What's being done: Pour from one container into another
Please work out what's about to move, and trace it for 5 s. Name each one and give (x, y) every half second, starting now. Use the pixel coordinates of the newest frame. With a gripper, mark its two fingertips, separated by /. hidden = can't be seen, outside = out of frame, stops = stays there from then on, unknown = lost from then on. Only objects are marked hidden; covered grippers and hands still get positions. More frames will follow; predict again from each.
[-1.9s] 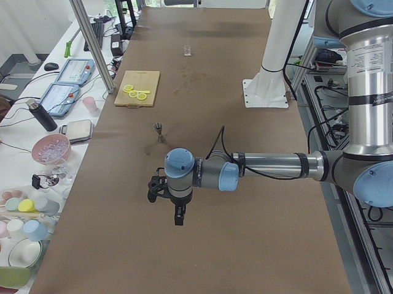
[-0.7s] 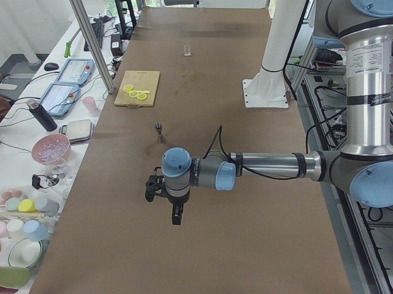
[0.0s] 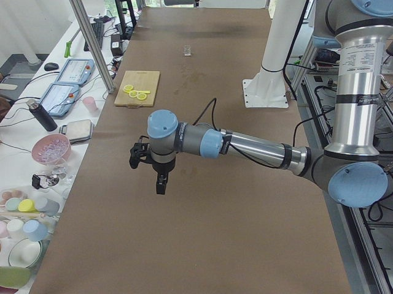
robot's left gripper: (162, 191)/(166, 170) (164, 153)/(165, 136) (176, 130)/(175, 115) (196, 118)/(193, 106) (192, 129)/(189, 116) (187, 135)/(186, 122) (178, 135)/(178, 122) (169, 135)/(168, 123) (163, 138)/(162, 126) (160, 140)/(159, 129) (159, 140)/(158, 130)
robot's right gripper: (198, 8)/(197, 4) (198, 8)/(195, 5) (197, 9)/(193, 7) (198, 11)/(193, 8) (202, 11)/(195, 8) (204, 13)/(195, 11) (205, 15)/(196, 15) (200, 17)/(191, 16) (197, 22)/(188, 21) (196, 31)/(186, 29) (194, 33)/(184, 31)

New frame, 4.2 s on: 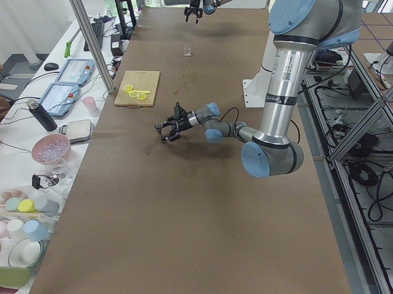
steel jigger: (160, 133) (160, 133) (160, 133) (160, 133) (160, 133) (160, 133) (154, 126) (149, 113) (151, 95) (155, 89) (159, 82)
robot's left gripper: (162, 140)/(161, 128) (160, 140)/(159, 129) (158, 140)/(157, 131) (156, 139)/(156, 132) (156, 138)/(155, 132) (155, 138)/(155, 135) (149, 132)/(149, 129) (145, 121)/(146, 118) (147, 94)/(149, 92) (153, 86)/(155, 85) (156, 86)/(158, 84)
robot's right gripper: (197, 26)/(188, 24) (196, 32)/(186, 30) (194, 33)/(184, 31) (194, 33)/(183, 31) (199, 35)/(188, 34) (199, 37)/(188, 36) (197, 40)/(186, 40) (198, 43)/(187, 43) (198, 45)/(187, 46) (196, 47)/(185, 48) (194, 49)/(183, 49)

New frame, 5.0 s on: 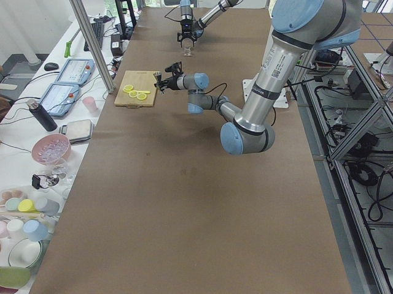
steel jigger: (160, 82) (166, 78) (173, 74) (179, 70) (186, 67) (188, 66) stops
small clear glass cup: (187, 51) (187, 51) (187, 51) (187, 51) (187, 51) (186, 50) (185, 49) (184, 48) (182, 43) (180, 37) (178, 30)
robot's left gripper: (156, 86)/(158, 84) (157, 85)/(159, 84) (164, 78)/(166, 77) (177, 72)/(179, 71) (184, 69)/(187, 67) (188, 68)/(190, 67) stops
robot's right gripper: (194, 49)/(183, 49) (192, 51)/(181, 51) (192, 53)/(181, 53) (192, 54)/(182, 54) (191, 54)/(182, 54) (190, 55)/(184, 55) (190, 55)/(184, 55) (189, 53)/(183, 54) (183, 47)/(177, 47) (180, 36)/(173, 36) (181, 36)/(175, 34)

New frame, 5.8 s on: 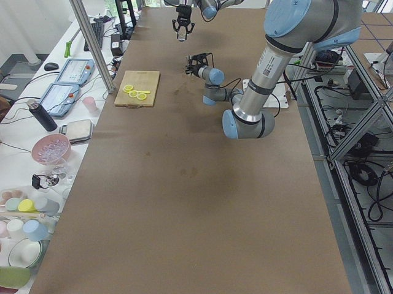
small clear glass cup: (182, 36) (182, 36) (182, 37) (183, 37) (184, 39) (185, 40) (185, 43) (187, 45) (189, 46) stops
robot's right gripper: (186, 42)/(179, 41) (187, 42)/(180, 40) (187, 43)/(180, 42) (187, 43)/(180, 43) (188, 44)/(181, 44) (189, 45)/(182, 45) (190, 48)/(183, 48) (191, 50)/(184, 50) (193, 51)/(186, 51) stops

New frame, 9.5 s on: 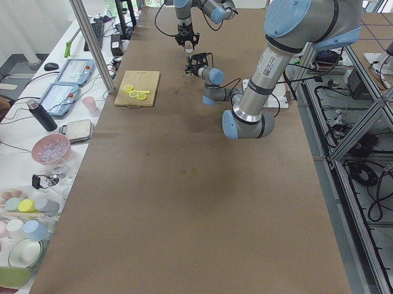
steel jigger: (190, 66) (189, 66) (188, 66) (185, 67) (176, 73) (166, 78) (157, 84) (150, 94) (144, 103) (142, 112) (141, 122)
small clear glass cup: (189, 47) (188, 43) (188, 39) (188, 35) (186, 38) (184, 41) (182, 44) (182, 48) (182, 52) (181, 57) (182, 60)
robot's left gripper: (187, 67)/(189, 66) (187, 67)/(189, 66) (187, 67)/(189, 66) (183, 69)/(186, 68) (175, 69)/(178, 68) (161, 69)/(164, 68) (152, 88)/(155, 87) (145, 99)/(147, 98) (138, 104)/(141, 103) (137, 115)/(139, 112) (136, 127)/(136, 124)
robot's right gripper: (194, 51)/(187, 51) (195, 49)/(188, 50) (196, 44)/(188, 44) (192, 39)/(185, 39) (189, 41)/(182, 41) (185, 47)/(178, 46) (187, 49)/(180, 48) (186, 53)/(180, 52) (185, 57)/(179, 56) (184, 61)/(178, 60) (185, 64)/(179, 64)

